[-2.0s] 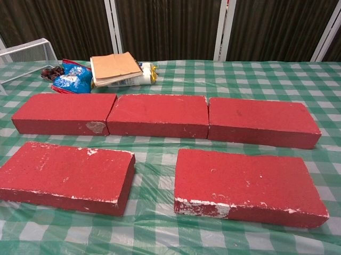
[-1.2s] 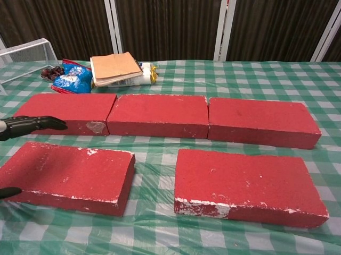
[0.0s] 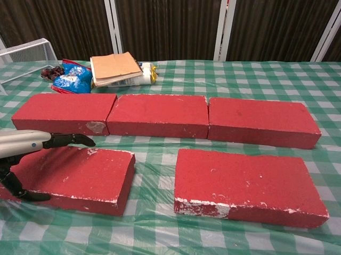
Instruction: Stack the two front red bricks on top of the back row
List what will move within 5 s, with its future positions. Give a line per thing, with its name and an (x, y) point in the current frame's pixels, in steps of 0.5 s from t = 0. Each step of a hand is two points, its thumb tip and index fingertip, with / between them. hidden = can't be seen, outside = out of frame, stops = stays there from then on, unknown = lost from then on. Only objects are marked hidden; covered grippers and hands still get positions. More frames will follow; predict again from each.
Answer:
red brick with small white chips: (64, 177) (64, 175) (64, 168) (72, 139) (87, 103) (102, 93) (110, 96) (109, 97) (107, 99) stops
left robot hand: (51, 197)/(95, 145) (49, 196)/(93, 146) (50, 189)/(92, 142) (59, 159)/(96, 112) (80, 120)/(107, 77) (97, 106)/(120, 70) (105, 107)/(129, 72) (104, 108)/(127, 74) (102, 110)/(125, 76) (101, 109)/(124, 72) (102, 110)/(125, 75)

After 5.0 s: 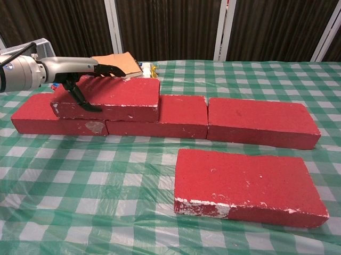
red brick with large white worn patch: (248, 188) (248, 188) (248, 188) (248, 188) (248, 188) (247, 190) (248, 181) (240, 113) (230, 80) (225, 89) (219, 98)
left robot hand: (102, 110)/(125, 75) (98, 112)/(123, 76) (86, 112)/(113, 72) (49, 123)/(77, 76) (8, 142)/(29, 96) (0, 143)/(18, 97) (0, 143)/(17, 98) (0, 142)/(15, 97) (0, 139)/(11, 93) stops
right robot hand: outside outside outside outside (262, 217)/(231, 143) (257, 219)/(228, 153) (255, 206)/(229, 145) (248, 135)/(224, 80) (236, 95)/(215, 54) (232, 100)/(212, 66) (225, 108)/(205, 75)

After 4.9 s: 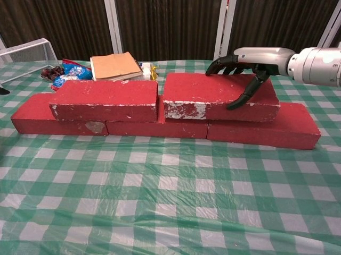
red brick with large white worn patch: (220, 97) (215, 99) (212, 101) (209, 102) (209, 103) (209, 103) (209, 103) (209, 103) (203, 104) stops
right robot hand: (226, 108)/(206, 74) (221, 110)/(202, 77) (217, 111)/(198, 76) (215, 113)/(196, 72) (216, 116)/(196, 75) (230, 111)/(209, 68) (283, 121)/(261, 76) (290, 128)/(267, 83) (273, 131)/(252, 87) (295, 125)/(271, 75) outside

